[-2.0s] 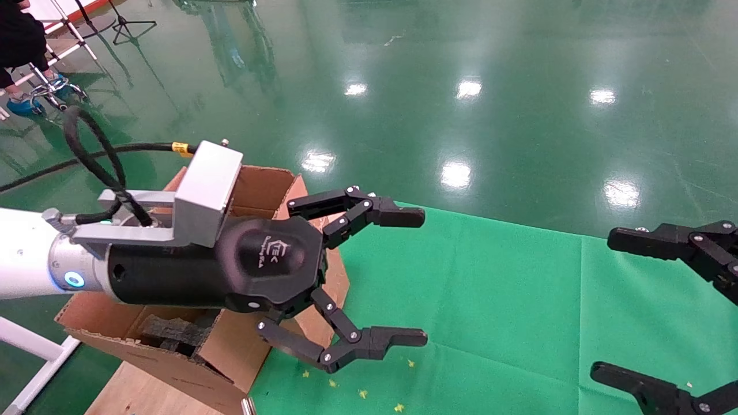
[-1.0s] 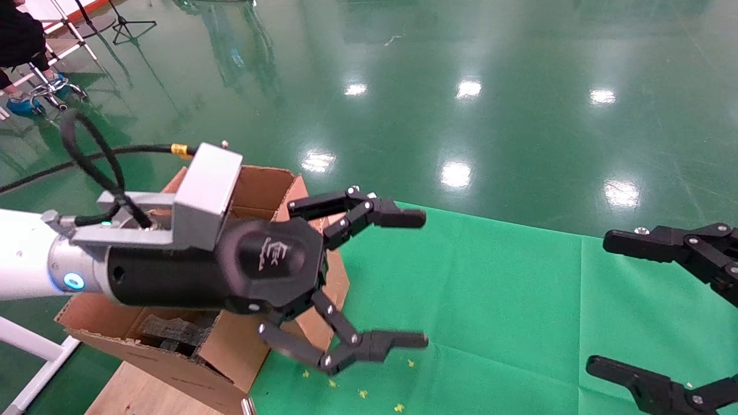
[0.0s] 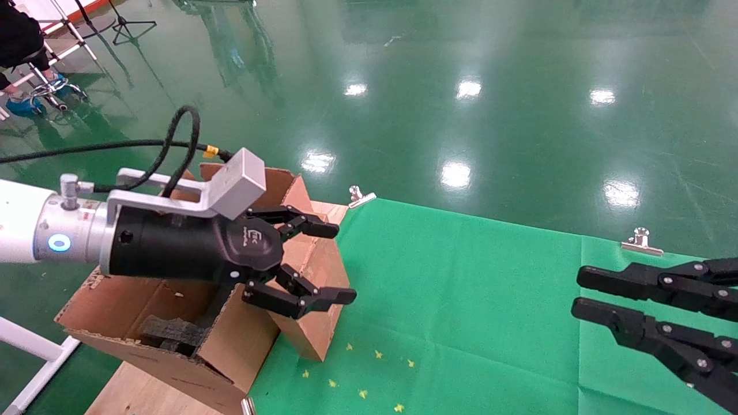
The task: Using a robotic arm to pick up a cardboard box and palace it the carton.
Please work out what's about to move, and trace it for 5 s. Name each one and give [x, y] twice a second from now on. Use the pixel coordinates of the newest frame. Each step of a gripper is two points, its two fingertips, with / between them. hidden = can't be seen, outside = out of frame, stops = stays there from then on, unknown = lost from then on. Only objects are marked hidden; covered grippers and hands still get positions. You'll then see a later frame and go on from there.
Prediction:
small brown cardboard box: [304, 285] [304, 285] [304, 285] [304, 285] [304, 285] [306, 286] [308, 272] [313, 141] [182, 104] [150, 198] [157, 239]
robot's left gripper: [351, 286]/[340, 234] [336, 249]/[313, 215] [314, 257]/[286, 233] [316, 279]/[287, 255] [315, 280]/[287, 256] [314, 278]/[292, 260] [311, 268]/[301, 260] [297, 142]/[292, 141] [184, 103]/[179, 102] [145, 182]/[141, 181] [151, 224]/[147, 223]
robot's right gripper: [687, 347]/[690, 312] [686, 332]/[687, 324] [686, 332]/[687, 325] [686, 332]/[687, 325] [686, 337]/[688, 319] [693, 364]/[698, 300] [712, 398]/[719, 283] [724, 413]/[730, 278] stops

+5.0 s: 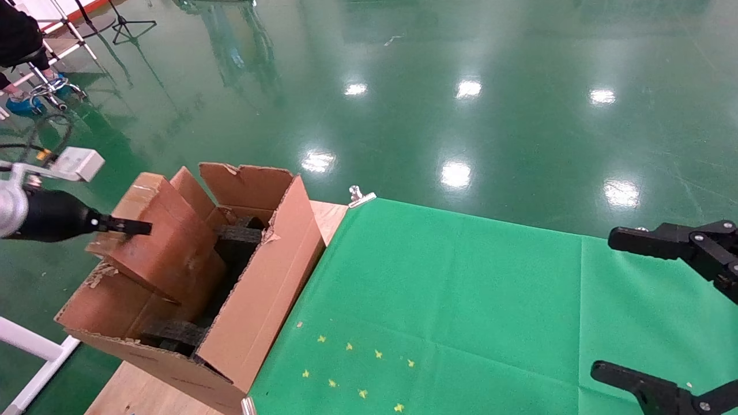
small brown cardboard box: [157, 239] [168, 258] [175, 272] [180, 280] [180, 284] [179, 283] [192, 292] [204, 301] stops
robot's left gripper: [151, 224]/[147, 223] [168, 248]/[165, 247] [177, 264]/[174, 263] [184, 276]/[180, 275] [183, 282]/[179, 281] [181, 280]/[171, 278] [189, 260]/[164, 257] [228, 193]/[200, 204] [256, 159]/[237, 181] [282, 157]/[262, 167] [321, 168]/[303, 158]

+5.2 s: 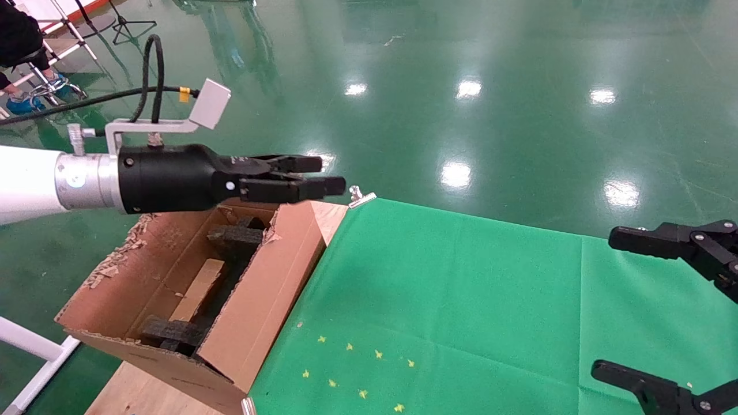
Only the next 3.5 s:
robot's left gripper: [339, 179]/[322, 159] [383, 232]/[372, 179] [419, 326]/[419, 226] [422, 337]/[423, 232] [420, 329]/[420, 228] stops

